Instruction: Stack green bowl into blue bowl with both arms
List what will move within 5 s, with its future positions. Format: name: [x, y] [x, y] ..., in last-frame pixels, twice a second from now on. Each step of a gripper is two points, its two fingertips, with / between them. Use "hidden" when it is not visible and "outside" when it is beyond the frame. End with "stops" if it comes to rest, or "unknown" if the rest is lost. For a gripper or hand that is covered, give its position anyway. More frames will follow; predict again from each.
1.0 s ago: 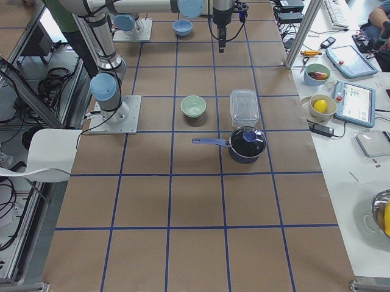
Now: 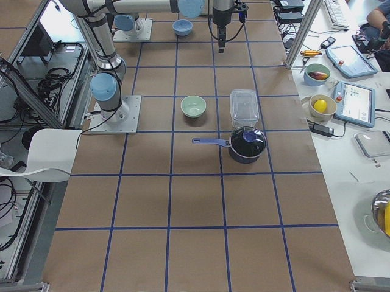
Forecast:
blue bowl: [182, 27] [183, 27] [188, 27] [193, 27] [200, 34] [210, 46] [218, 57] [220, 59] stops
left gripper: outside [188, 28]/[189, 31] [191, 30]/[192, 32] [194, 31]/[195, 33] [202, 38]/[203, 40] [213, 49]/[214, 51] [223, 59]/[224, 61] outside outside outside outside
right gripper: [221, 52]/[221, 49] [221, 52]/[221, 49] [221, 52]/[221, 49] [221, 52]/[221, 49] [221, 52]/[221, 49] [221, 52]/[221, 49] [221, 53]/[221, 49] [220, 60]/[220, 56] [215, 77]/[215, 72] [203, 108]/[204, 103] [196, 118]/[197, 113]

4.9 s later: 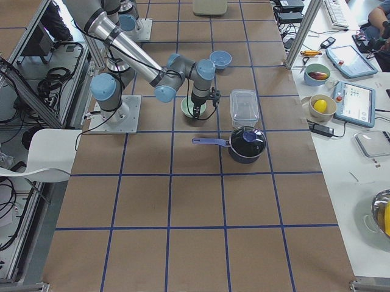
green bowl: [193, 106] [200, 99] [206, 92] [221, 69] [229, 51] [223, 56] [222, 57] stops
right gripper: [195, 119]/[197, 114] [200, 112]/[202, 108] [206, 105]/[207, 102] [219, 80]/[220, 77] [227, 60]/[228, 57] [222, 64]/[223, 62] [225, 61]/[226, 58] [228, 56]/[229, 53] [223, 52]/[225, 48] [222, 53]/[223, 49] [222, 54]/[222, 50]

